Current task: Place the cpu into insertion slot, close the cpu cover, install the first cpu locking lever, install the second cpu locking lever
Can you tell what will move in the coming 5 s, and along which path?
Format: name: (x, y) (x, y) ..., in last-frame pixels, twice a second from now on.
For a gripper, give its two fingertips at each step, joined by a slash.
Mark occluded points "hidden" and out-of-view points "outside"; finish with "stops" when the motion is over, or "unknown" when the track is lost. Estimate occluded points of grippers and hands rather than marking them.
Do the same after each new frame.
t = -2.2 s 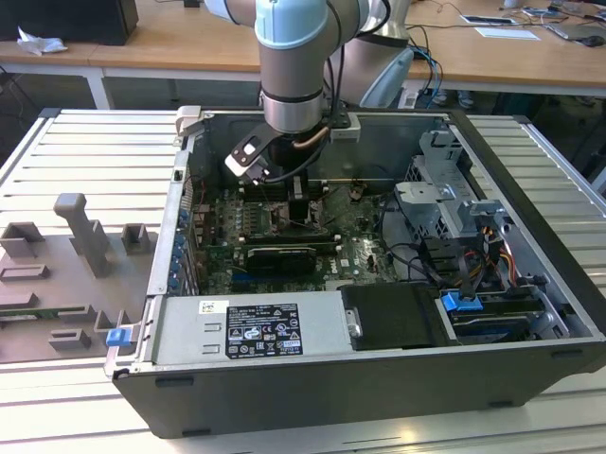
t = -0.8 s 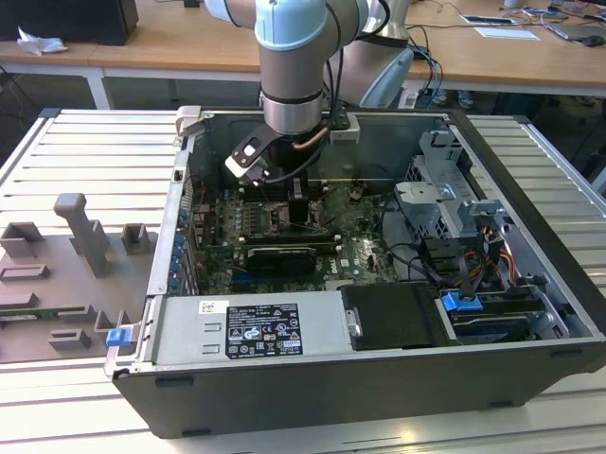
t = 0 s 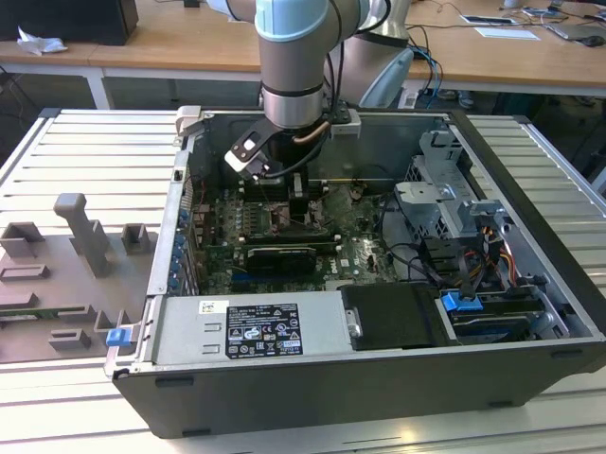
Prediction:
gripper: (298, 227)/(296, 208) (297, 222)/(296, 213) (297, 217)/(297, 217) (297, 216)/(297, 216) (299, 216)/(299, 215) stops

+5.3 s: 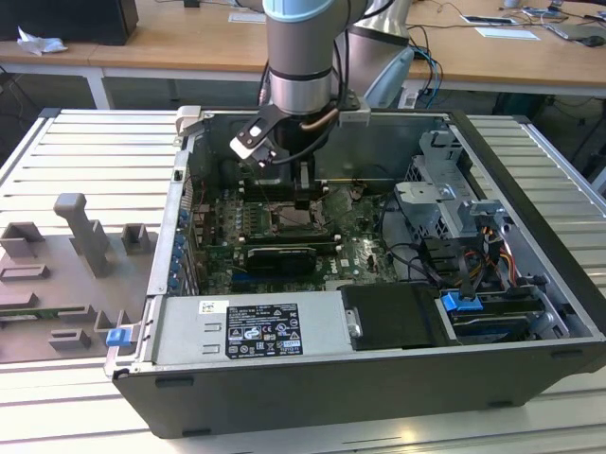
gripper: (302, 210)/(302, 210) (303, 206)/(303, 206) (308, 206)/(308, 206) (309, 204)/(309, 203) (311, 203)/(311, 202) (315, 202)/(314, 202) (315, 201)/(315, 201) (320, 201)/(320, 200) (321, 198)/(321, 198) (327, 198)/(327, 198) (333, 198)/(333, 197)

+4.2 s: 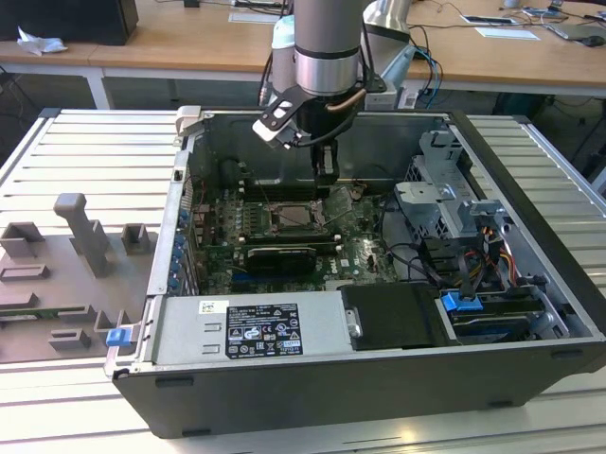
gripper: (322, 198)/(322, 198) (330, 198)/(330, 198) (334, 197)/(334, 197) (338, 196)/(338, 195) (349, 196)/(349, 195) (356, 195)/(356, 195) (359, 195)/(359, 195) stops

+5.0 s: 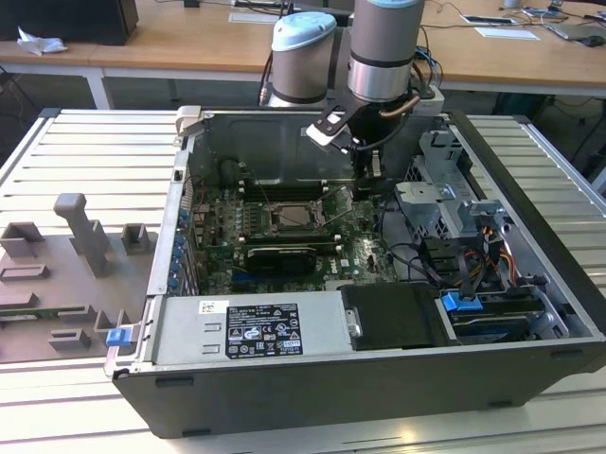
metal CPU socket cover: (335, 206) (333, 205) (332, 204) (330, 203) (328, 203) (325, 202) (320, 202) (317, 201) (314, 203) (307, 208) (300, 213)
thin metal CPU locking lever: (297, 222) (297, 225) (296, 227) (295, 228) (295, 230) (295, 232) stops
gripper: (360, 200)/(360, 199) (355, 200)/(355, 199) (353, 200)/(353, 200) (351, 200)/(351, 200) (348, 200)/(348, 200) (343, 200)/(343, 200) (336, 200)/(336, 200) (332, 200)/(332, 200) (327, 200)/(327, 200) (322, 201)/(322, 200) (317, 201)/(317, 200)

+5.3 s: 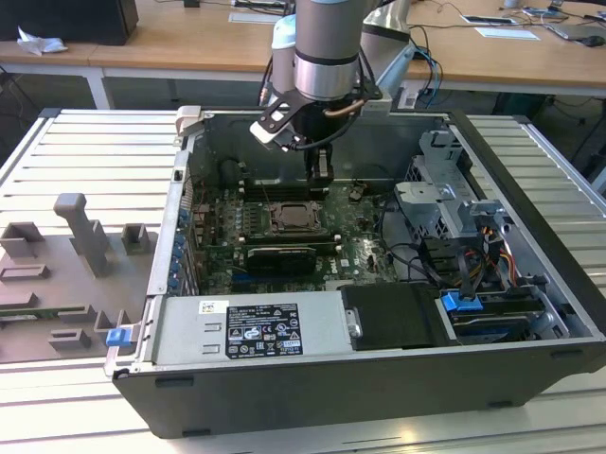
gripper: (314, 201)/(314, 200) (308, 201)/(308, 201) (305, 201)/(305, 201) (305, 201)/(305, 201) (304, 201)/(304, 201) (300, 204)/(300, 204) (296, 205)/(296, 205) stops

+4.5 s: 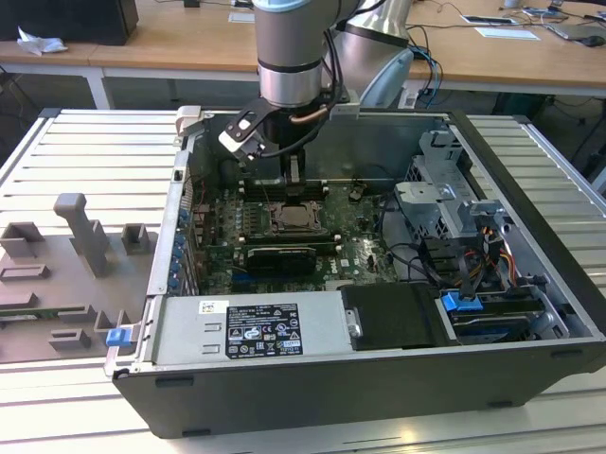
gripper: (293, 205)/(293, 205) (293, 204)/(293, 204) (294, 198)/(294, 198) (294, 190)/(294, 189) stops

